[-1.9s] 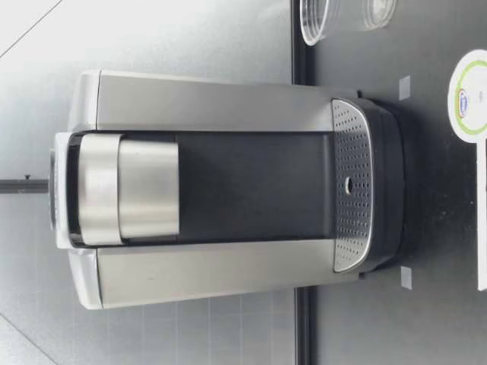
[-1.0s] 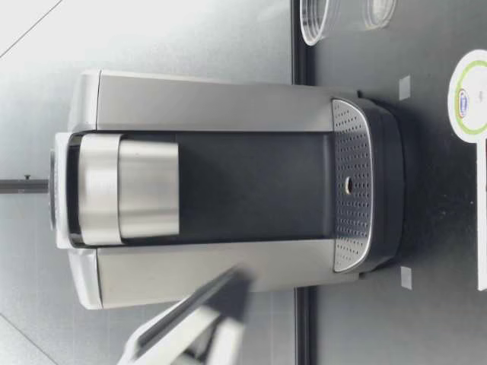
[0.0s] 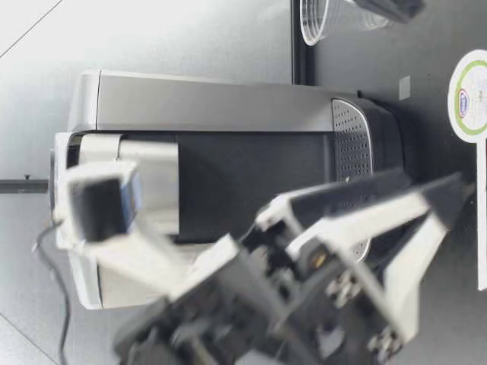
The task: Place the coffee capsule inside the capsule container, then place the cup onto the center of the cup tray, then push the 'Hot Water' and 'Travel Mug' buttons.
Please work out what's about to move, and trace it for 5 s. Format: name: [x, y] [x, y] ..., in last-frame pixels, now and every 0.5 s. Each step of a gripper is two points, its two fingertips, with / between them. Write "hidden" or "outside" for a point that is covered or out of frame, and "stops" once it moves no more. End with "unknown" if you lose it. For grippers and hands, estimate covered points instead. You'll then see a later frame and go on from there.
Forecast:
white coffee capsule: [479, 97] [479, 97] [479, 97] [479, 97] [478, 97] [477, 97] [464, 128] [421, 191] [394, 220] [387, 219] [382, 218]
left gripper: [468, 182]/[406, 176] [479, 148]/[436, 140] [485, 124]/[455, 115] [485, 116]/[459, 107] [485, 108]/[463, 98] [485, 102]/[466, 94] [484, 127]/[445, 123] [434, 191]/[391, 182] [397, 220]/[362, 209] [390, 219]/[356, 208] [384, 217]/[351, 207]
right gripper: [421, 8]/[407, 19] [448, 28]/[432, 38] [466, 41]/[450, 50] [471, 43]/[455, 53] [476, 46]/[461, 55] [481, 49]/[466, 59] [401, 55]/[387, 61] [235, 92]/[226, 94] [141, 125]/[135, 125] [109, 142]/[104, 141] [72, 152]/[67, 150]

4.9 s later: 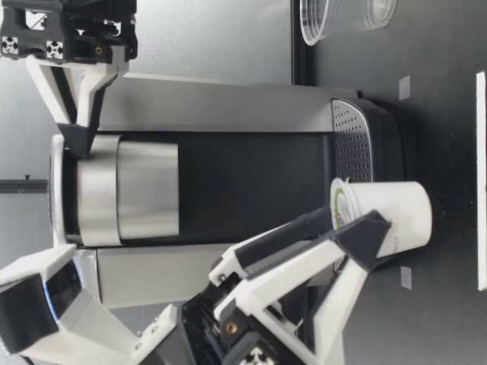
white coffee capsule: [382, 218] [380, 217] [381, 215] [384, 213] [386, 211] [378, 204] [359, 195] [309, 186] [88, 202] [34, 190] [45, 189]
silver coffee machine lid: [84, 189] [65, 190] [58, 190] [58, 190] [56, 190] [43, 190] [26, 190] [18, 190] stops
left gripper: [384, 217]/[351, 208] [383, 216]/[350, 206] [384, 214]/[351, 204] [387, 212]/[353, 202] [389, 210]/[355, 200] [381, 203]/[347, 195] [360, 194]/[327, 187] [309, 188]/[276, 178] [90, 207]/[61, 193] [38, 192]/[18, 180] [58, 187]/[34, 180]
right gripper: [84, 156]/[78, 154] [24, 137]/[22, 134] [4, 136]/[3, 133] [11, 148]/[7, 145] [12, 158]/[7, 156] [1, 157]/[0, 154] outside outside outside outside outside

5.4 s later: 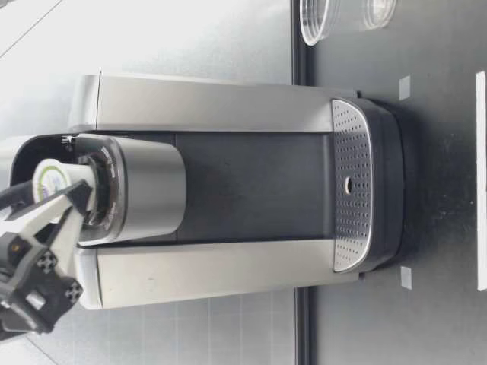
white coffee capsule: [66, 190] [75, 190] [83, 189] [87, 189] [87, 189] hidden hidden hidden hidden hidden hidden
silver coffee machine lid: [20, 190] [20, 190] [20, 190] [20, 190] [20, 190] [25, 190] [33, 190] [44, 190] [56, 190] [69, 190] [80, 190]
left gripper: [88, 186]/[59, 182] [76, 196]/[39, 193] [63, 206]/[20, 204] [88, 274]/[67, 259] [113, 336]/[112, 306] [118, 349]/[119, 315] [122, 349]/[122, 315] [129, 349]/[128, 315] [139, 348]/[137, 315] [149, 344]/[146, 313] [160, 333]/[156, 307]
right gripper: outside outside outside [11, 126]/[4, 122] [11, 141]/[5, 137] outside outside outside outside [13, 138]/[7, 135] [22, 79]/[16, 77]

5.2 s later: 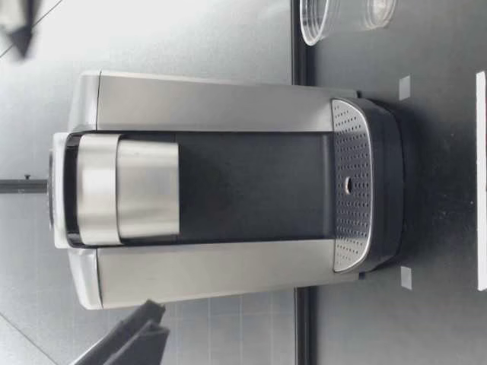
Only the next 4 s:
clear plastic cup: [346, 11] [346, 11] [346, 11] [346, 11] [346, 11] [340, 10] [321, 25] [293, 98] [293, 163]
left gripper: [164, 328]/[160, 305] [173, 326]/[166, 305] [185, 332]/[177, 309] [185, 331]/[177, 309] [187, 331]/[178, 310] [189, 332]/[180, 310] [190, 332]/[181, 310] [195, 334]/[184, 312] [199, 336]/[188, 314]
right gripper: [25, 56]/[20, 54] outside outside outside outside outside outside [269, 56]/[263, 59] [272, 124]/[266, 127]

